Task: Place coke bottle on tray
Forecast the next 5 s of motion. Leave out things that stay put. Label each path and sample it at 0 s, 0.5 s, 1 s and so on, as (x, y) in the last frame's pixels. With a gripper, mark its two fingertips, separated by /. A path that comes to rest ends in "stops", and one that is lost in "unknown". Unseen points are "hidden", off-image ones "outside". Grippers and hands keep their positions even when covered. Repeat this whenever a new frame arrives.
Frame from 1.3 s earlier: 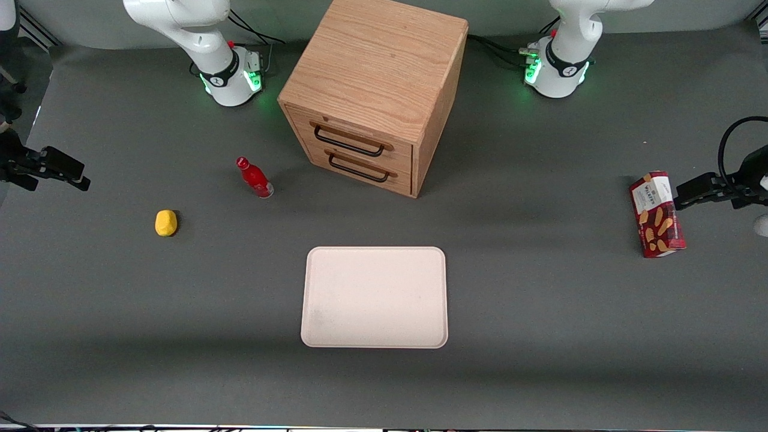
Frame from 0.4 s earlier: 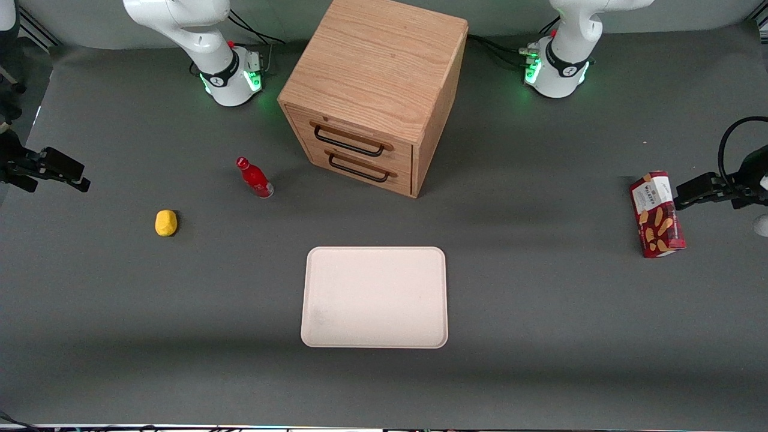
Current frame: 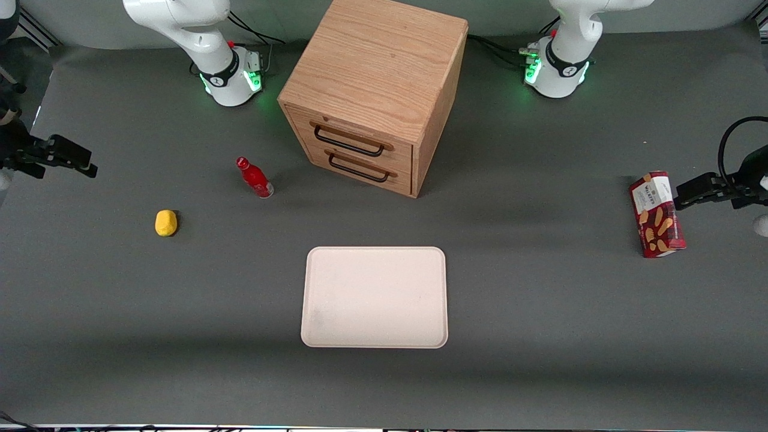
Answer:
gripper: (46, 175)/(93, 175) (85, 145)/(132, 143) (132, 106)/(175, 104) (159, 99)/(202, 97) (180, 126)/(220, 124) (206, 155)/(242, 153) (222, 166)/(256, 164) (229, 171)/(261, 169) (232, 169)/(260, 167) (241, 169)/(252, 169) (235, 166)/(247, 165)

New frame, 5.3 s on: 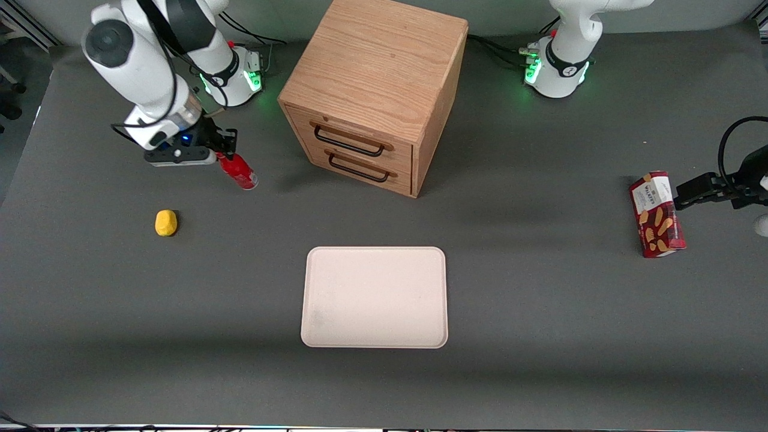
red coke bottle: (236, 169) (229, 177) (222, 184) (244, 212) (286, 254) (296, 272) (304, 289) (310, 300) stops
gripper: (219, 158)/(231, 157) (173, 120)/(187, 120) (172, 141)/(188, 140) (229, 215)/(244, 216) (266, 247)/(280, 249) (275, 263)/(289, 265) (285, 284)/(298, 287) (294, 294)/(306, 296) (297, 293)/(309, 296) (295, 291)/(318, 296) (280, 289)/(317, 296)

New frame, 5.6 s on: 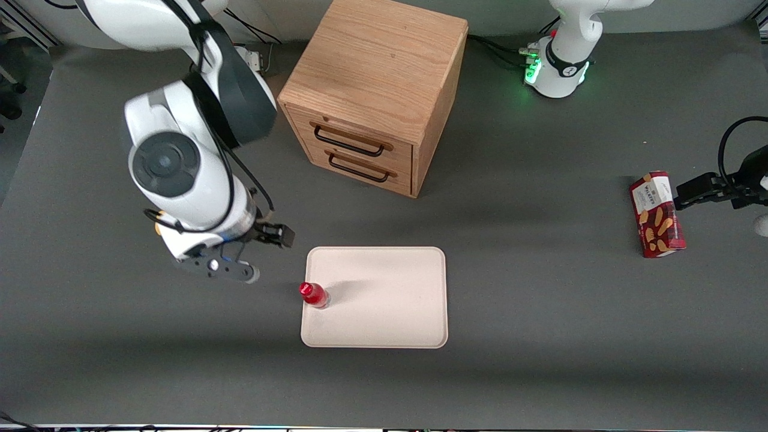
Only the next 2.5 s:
gripper: (238, 234)/(282, 243) (193, 191)/(241, 198) (94, 187)/(144, 187) (67, 193)/(116, 192) (56, 200)/(105, 199) (53, 200)/(101, 199)

